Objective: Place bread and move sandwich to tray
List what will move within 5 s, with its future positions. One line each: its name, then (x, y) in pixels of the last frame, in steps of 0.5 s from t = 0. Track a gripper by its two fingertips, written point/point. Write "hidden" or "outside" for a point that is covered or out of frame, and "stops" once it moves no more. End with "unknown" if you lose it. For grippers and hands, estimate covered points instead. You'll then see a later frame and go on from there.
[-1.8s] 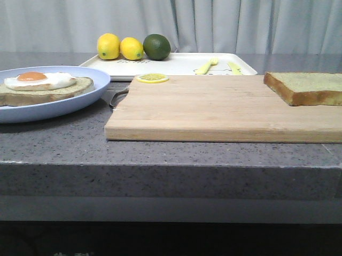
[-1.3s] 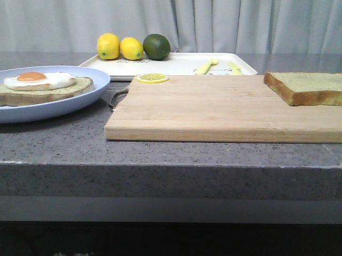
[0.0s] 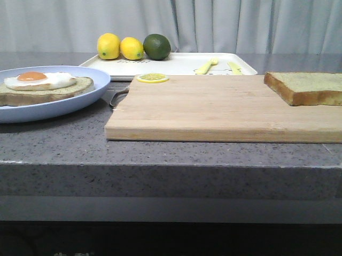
plain bread slice: (314, 88) (314, 88) (314, 88) (314, 88) (314, 88) (314, 88) (308, 88) (305, 73) (280, 29) hidden hidden

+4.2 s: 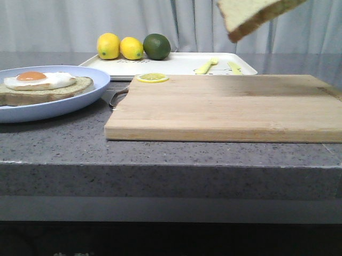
plain bread slice: (261, 4) hidden hidden hidden hidden (41, 66) (41, 68) stops

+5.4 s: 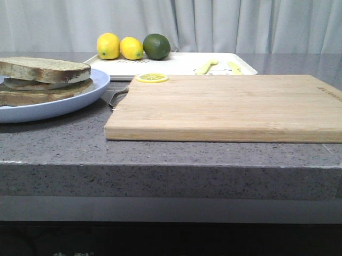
plain bread slice: (42, 69) (42, 69) (45, 68) (50, 40) (88, 19) (119, 26) (128, 39) (132, 44) stops
light blue plate: (36, 94) (36, 94) (40, 93) (48, 65) (87, 42) (117, 46) (128, 57) (132, 62) stops
toast with fried egg: (42, 90) (42, 90) (46, 89) (52, 62) (90, 40) (121, 44) (132, 53) (136, 57) stops
left gripper: outside outside outside outside (66, 33)/(62, 38) (75, 37)/(67, 46) (91, 46)/(76, 59) outside outside outside outside

